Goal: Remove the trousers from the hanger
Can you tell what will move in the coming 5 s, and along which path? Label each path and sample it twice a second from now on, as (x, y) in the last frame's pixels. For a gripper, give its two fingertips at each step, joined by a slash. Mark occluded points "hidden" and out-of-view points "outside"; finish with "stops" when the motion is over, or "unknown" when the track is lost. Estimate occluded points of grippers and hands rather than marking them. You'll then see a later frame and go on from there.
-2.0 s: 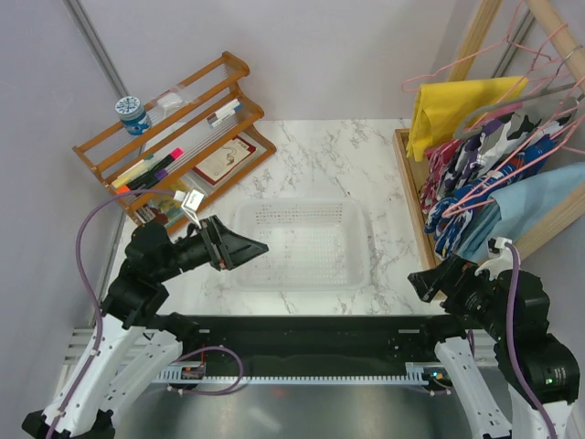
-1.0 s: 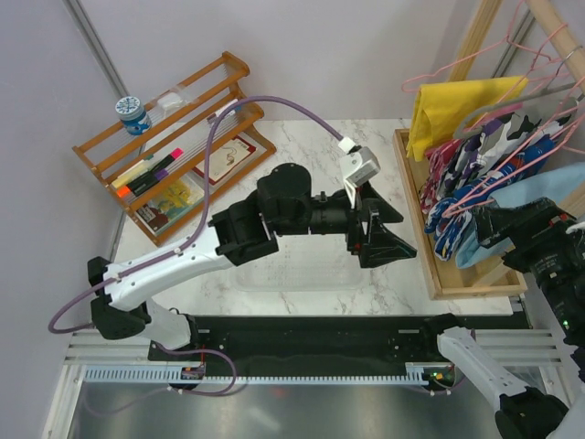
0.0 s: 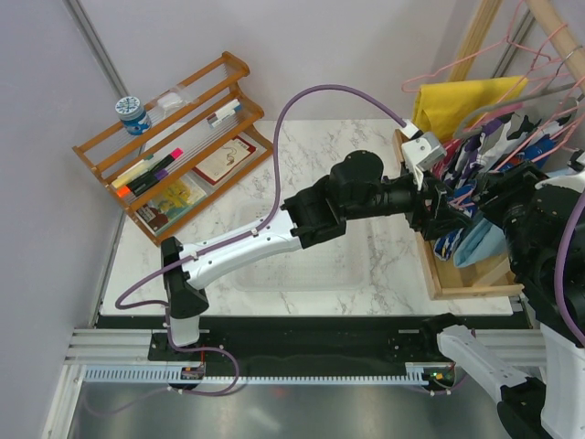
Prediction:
light blue trousers: (516, 211) (516, 211) (517, 216) (519, 222) (515, 213) (510, 208) (506, 206) (503, 204) (503, 202) (488, 214) (455, 237)
pink wire hanger: (525, 166) (525, 166) (525, 166) (524, 166) (522, 162) (519, 157) (517, 155) (515, 149) (512, 141) (498, 149) (470, 175)
robot's left gripper: (454, 194)/(471, 220) (462, 200)/(473, 215) (469, 203)/(469, 204) (466, 200)/(466, 200) (465, 198)/(465, 198) (459, 196)/(459, 196) (459, 196)/(459, 196) (447, 194)/(447, 194) (443, 190)/(443, 190) (412, 204)/(412, 204) (377, 226)/(377, 226)
robot's right gripper: (483, 175)/(504, 190) (492, 164)/(507, 176) (497, 162)/(510, 175) (501, 161)/(511, 169) (501, 158)/(506, 162) (492, 153)/(497, 156) (492, 151)/(496, 155) (480, 149)/(485, 152) (473, 135)/(478, 137) (445, 157)/(449, 158) (411, 187)/(413, 186)

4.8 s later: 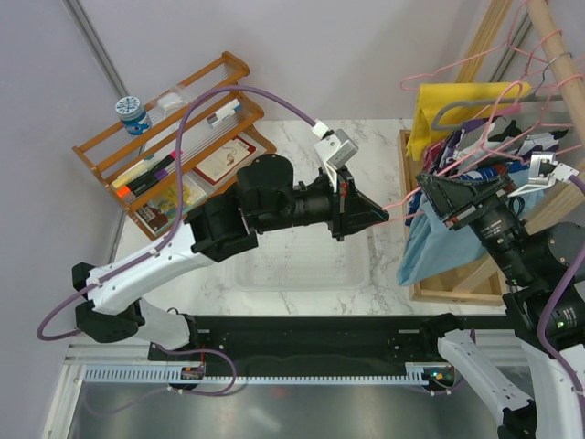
light blue trousers: (467, 227) (432, 257) (422, 267) (418, 269) (417, 274) (419, 277) (420, 279) (416, 285) (386, 301) (366, 310) (375, 297)
pink wire hanger: (484, 161) (443, 203) (427, 216) (416, 226) (408, 244) (407, 258) (406, 264) (402, 270) (377, 281) (359, 286) (363, 276)
robot's left gripper: (389, 216)/(389, 216) (359, 250)/(359, 250) (345, 265)/(345, 265) (335, 273)/(337, 286) (358, 202)/(365, 223) (428, 203)/(441, 222) (451, 212)/(453, 215) (443, 218)/(443, 218) (411, 219)/(411, 219) (410, 227)/(410, 227) (405, 211)/(405, 211)
robot's right gripper: (422, 174)/(425, 174) (396, 216)/(397, 216) (380, 229)/(380, 229) (376, 230)/(376, 229) (377, 259)/(377, 259) (381, 277)/(381, 276) (381, 282)/(381, 282) (388, 293)/(391, 283) (396, 271)/(402, 264) (396, 252)/(399, 247) (390, 261)/(392, 254)

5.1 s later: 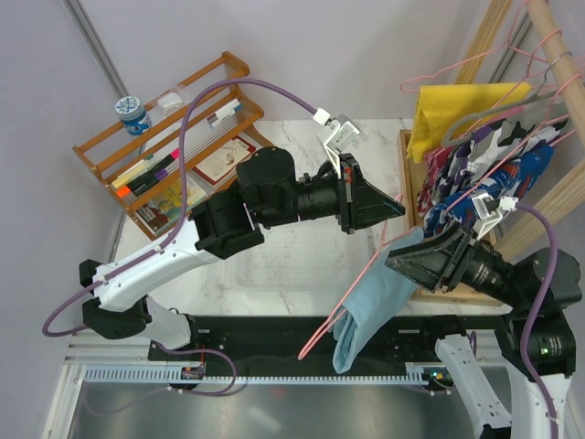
light blue trousers: (377, 295) (376, 277) (374, 263) (379, 256) (378, 261) (375, 269) (376, 271) (376, 272) (379, 270) (382, 270) (385, 266)
pink wire hanger: (364, 274) (360, 259) (368, 247) (375, 242) (375, 244) (377, 246) (380, 244) (382, 242) (384, 240) (387, 242) (388, 242)
robot's left gripper: (404, 208)/(404, 208) (390, 187)/(390, 187) (403, 176)/(403, 176) (408, 174)/(408, 174) (384, 169)/(400, 185) (282, 212)/(292, 232) (313, 262)/(321, 276) (335, 260)/(343, 278) (349, 263)/(358, 286) (361, 260)/(371, 279) (364, 257)/(374, 273)
robot's right gripper: (389, 258)/(391, 251) (381, 223)/(384, 223) (375, 221)/(378, 221) (371, 221)/(371, 222) (373, 222)/(373, 222) (375, 223)/(375, 223) (379, 219)/(379, 219) (380, 216)/(380, 216) (382, 212)/(382, 212) stops

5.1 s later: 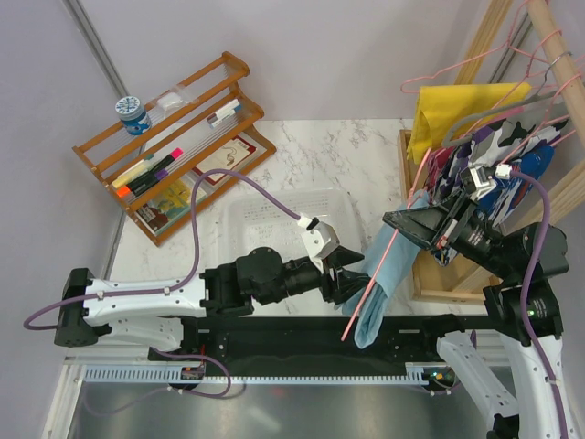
light blue trousers: (386, 265) (385, 269) (388, 261) (385, 261) (369, 256) (350, 237) (335, 215) (339, 189) (293, 197) (235, 195) (261, 222)
pink wire hanger: (388, 241) (388, 243) (388, 240) (391, 241) (391, 256) (390, 253) (388, 254) (385, 253) (393, 258) (395, 261) (395, 263)
robot's left gripper: (364, 256)/(375, 275) (366, 263)/(375, 282) (369, 261)/(376, 271) (370, 258)/(370, 258) (355, 237)/(355, 237) (350, 194)/(350, 194) (343, 158)/(343, 158) (329, 136)/(329, 136) (282, 147)/(282, 147) (224, 155)/(224, 155) (287, 200)/(287, 200)
robot's right gripper: (386, 214)/(386, 214) (387, 215)/(387, 215) (387, 214)/(387, 214) (391, 215)/(391, 215) (394, 230)/(394, 230) (391, 238)/(391, 238) (389, 240)/(389, 240) (385, 243)/(385, 243) (394, 253)/(394, 253) (392, 258)/(392, 258) (391, 260)/(391, 260)

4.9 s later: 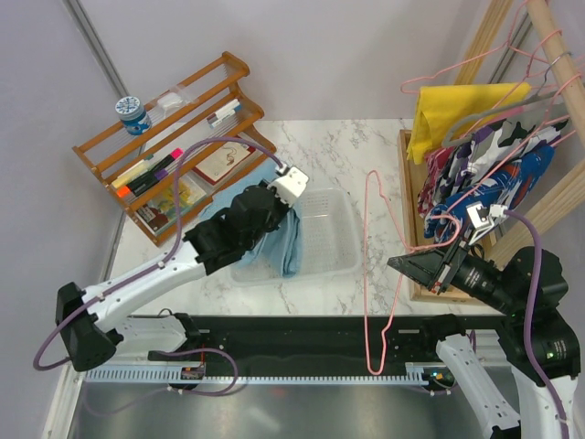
light blue trousers: (259, 223) (269, 220) (279, 226) stops
pink wire hanger: (395, 262) (393, 263) (390, 262) (389, 256) (391, 250) (392, 249) (392, 250) (398, 238) (389, 248) (377, 257) (401, 258)
robot's left gripper: (281, 195)/(281, 195) (309, 226)/(309, 226) (306, 229)/(325, 241) (334, 260)/(340, 280) (373, 294)/(390, 318) (373, 291)/(390, 312) (387, 281)/(398, 294) (391, 291)/(391, 291) (375, 298)/(375, 298) (342, 304)/(342, 304) (358, 320)/(358, 320)
robot's right gripper: (391, 259)/(391, 259) (390, 260)/(390, 260) (388, 259)/(388, 259) (385, 250)/(385, 250) (388, 243)/(388, 243) (388, 242)/(388, 242) (389, 242)/(389, 242) (393, 242)/(393, 242) (388, 256)/(397, 256) (413, 281)/(419, 273) (485, 278)/(485, 278)

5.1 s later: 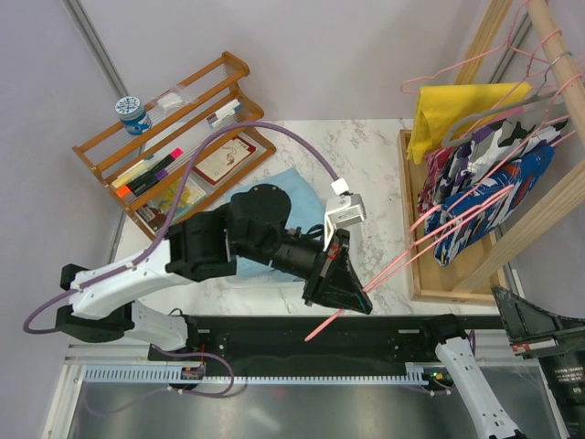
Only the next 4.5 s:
pink wire hanger: (411, 257) (451, 221) (492, 196) (492, 194) (491, 192) (490, 190) (498, 191) (511, 185) (514, 187) (516, 190)
robot's left gripper: (371, 308)/(371, 308) (423, 259)/(423, 259) (462, 234)/(462, 234) (460, 237)/(460, 237) (456, 234)/(456, 234) (453, 232)/(453, 232) (433, 218)/(439, 228) (406, 208)/(413, 222) (412, 209)/(421, 223) (409, 208)/(419, 221)
robot's right gripper: (499, 286)/(499, 286) (496, 291)/(496, 291) (481, 294)/(481, 294) (481, 241)/(487, 244) (464, 202)/(473, 207) (451, 197)/(452, 198) (458, 191)/(458, 191) (492, 179)/(492, 179) (511, 176)/(511, 176) (498, 182)/(498, 182)

